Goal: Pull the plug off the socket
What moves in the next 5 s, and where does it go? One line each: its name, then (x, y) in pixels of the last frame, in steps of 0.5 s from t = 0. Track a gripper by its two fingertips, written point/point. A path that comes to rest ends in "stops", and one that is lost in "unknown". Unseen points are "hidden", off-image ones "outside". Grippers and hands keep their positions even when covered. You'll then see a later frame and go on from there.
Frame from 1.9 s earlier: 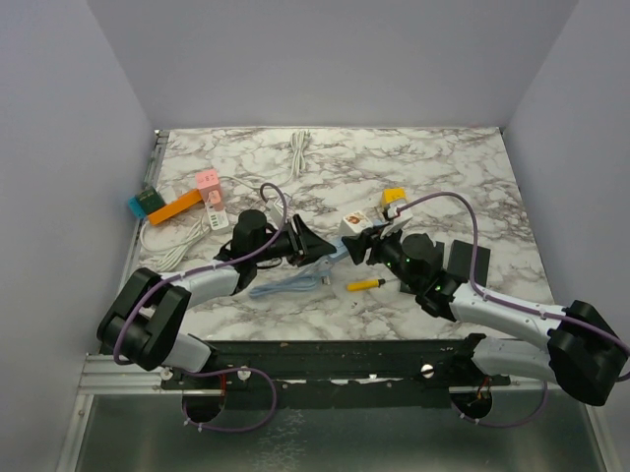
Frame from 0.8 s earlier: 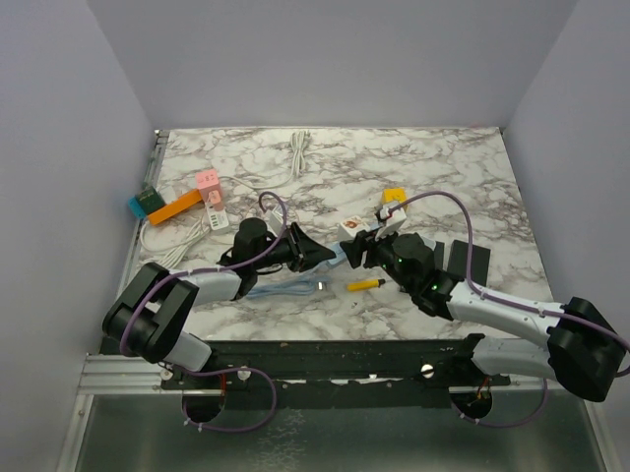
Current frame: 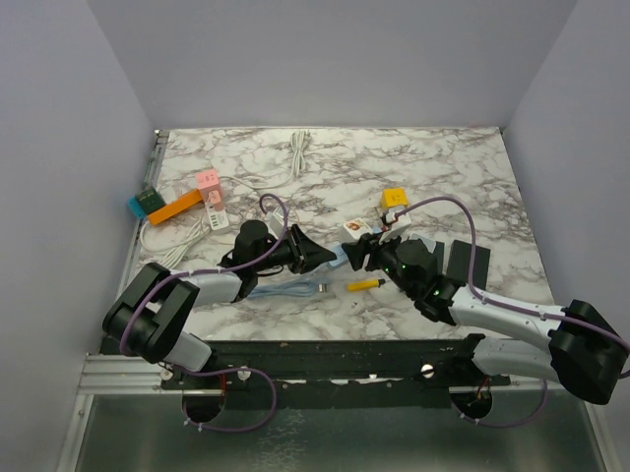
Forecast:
light blue power strip: (340, 256) (340, 256) (340, 256) (340, 260) (340, 263) (336, 247) (330, 233) (324, 229) stops
white cube plug adapter: (356, 231) (357, 232) (358, 233) (361, 227) (364, 220) hidden hidden hidden hidden hidden (424, 205)
robot's left gripper: (333, 259)/(335, 256) (333, 259)/(335, 256) (333, 261)/(335, 257) (333, 262)/(335, 258) (330, 270)/(333, 267) (325, 249)/(329, 246) (311, 239)/(316, 237) (306, 236)/(311, 235) stops
robot's right gripper: (345, 241)/(364, 234) (346, 241)/(364, 235) (346, 242)/(365, 236) (348, 241)/(366, 235) (351, 231)/(370, 226) (371, 212)/(394, 212) (428, 193)/(450, 197) (422, 192)/(443, 193) (417, 217)/(436, 215) stops

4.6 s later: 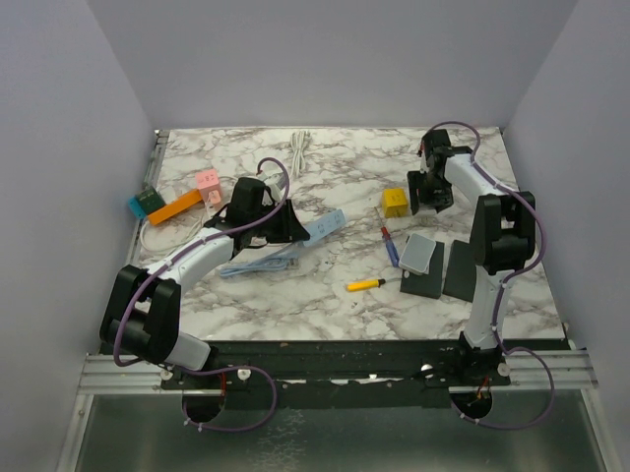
light blue power strip: (321, 227) (320, 225) (325, 214) (359, 194) (380, 182) stops
robot's left gripper: (302, 235)/(308, 235) (302, 235)/(307, 234) (311, 222)/(316, 221) (349, 204)/(353, 201) (373, 194)/(377, 191) (369, 193)/(383, 186) (363, 168)/(384, 163) (264, 162)/(293, 154) (229, 210)/(257, 201) (210, 217)/(239, 208) (205, 224)/(232, 216)
robot's right gripper: (415, 214)/(435, 212) (414, 214)/(440, 212) (418, 201)/(444, 202) (413, 195)/(439, 197) (415, 190)/(440, 192) (414, 192)/(439, 193) (414, 192)/(440, 193) (415, 187)/(444, 189) stops

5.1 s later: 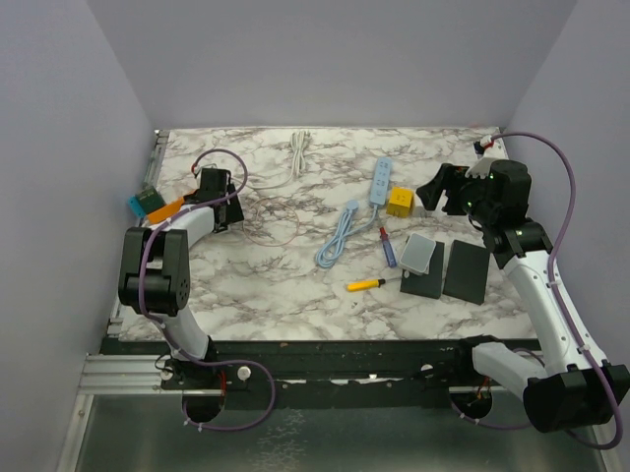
pink cube plug adapter: hidden hidden hidden (264, 194) (302, 216) (322, 227) (327, 228) stops
white power strip: hidden hidden hidden hidden (290, 240) (309, 253) (313, 255) stops
bundled white cord: (299, 153) (299, 153) (303, 153) (312, 153) (318, 151) stops
robot's left gripper: (206, 224)/(232, 217) (214, 222)/(231, 217) (220, 221)/(236, 217) (255, 230)/(271, 231) (283, 248)/(296, 253) (293, 260)/(305, 267) (294, 263)/(306, 271) stops
robot's right gripper: (419, 190)/(446, 191) (418, 191)/(444, 192) (417, 191)/(443, 193) (405, 204)/(428, 204) (388, 220)/(408, 216) (337, 238)/(357, 227) (323, 236)/(342, 224) (320, 240)/(336, 228) (318, 239)/(334, 228) (319, 239)/(332, 230) (320, 231)/(333, 225)

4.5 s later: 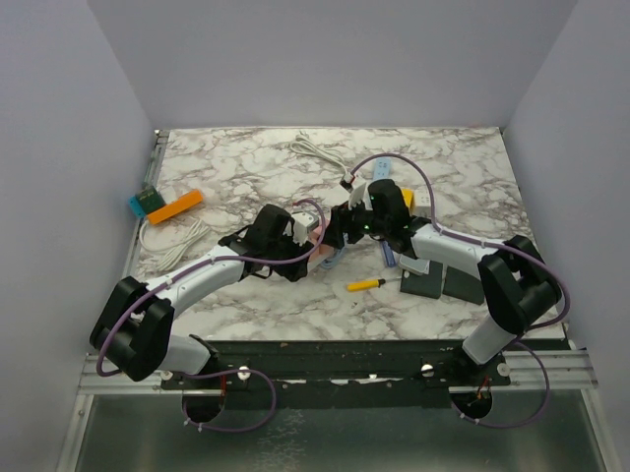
pink cube plug adapter: (329, 230) (330, 232) (331, 233) (333, 235) (336, 237) (338, 232) (338, 232) (338, 234) (339, 229) (344, 224) (378, 215)
robot's right gripper: (319, 239)/(332, 230) (320, 231)/(333, 225) (323, 233)/(337, 227) (322, 240)/(336, 231) (325, 241)/(340, 232) (328, 231)/(344, 224) (329, 237)/(344, 230) (331, 242)/(346, 233) (321, 223)/(337, 215) (327, 227)/(344, 220) (385, 206)/(406, 204)

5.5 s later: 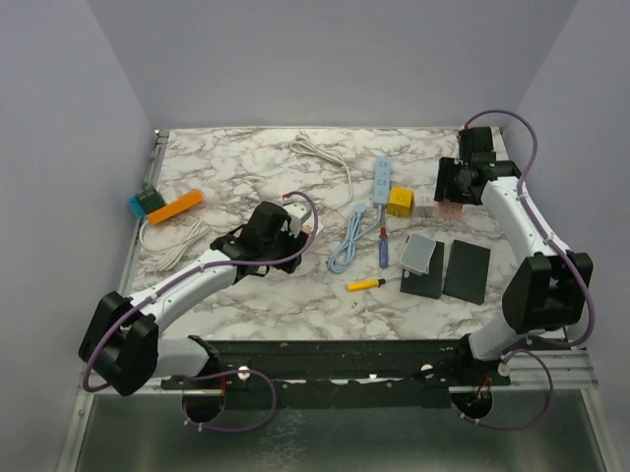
white power strip: (305, 238) (306, 236) (306, 236) (306, 236) (306, 236) (308, 236) (310, 238) (313, 243) stops
small pink charger plug: (306, 230) (306, 228) (306, 228) (306, 230) (306, 230) (307, 230) (311, 232) (317, 236) stops
bundled white cord: (318, 151) (318, 151) (318, 151) (318, 151) (318, 151) (318, 151) (321, 156) (326, 163) (331, 170) stops
robot's left gripper: (286, 252)/(300, 260) (286, 250)/(300, 258) (286, 250)/(300, 259) (286, 253)/(300, 261) (286, 253)/(300, 261) (287, 250)/(301, 258) (301, 252)/(313, 262) (312, 261)/(320, 271) stops
robot's right gripper: (439, 199)/(461, 201) (445, 203)/(465, 206) (441, 207)/(461, 209) (440, 203)/(461, 207) (437, 201)/(463, 206) (444, 186)/(472, 193) (388, 200)/(410, 200) (354, 224)/(368, 213) (318, 249)/(335, 235) (315, 250)/(335, 238) (312, 252)/(329, 242)

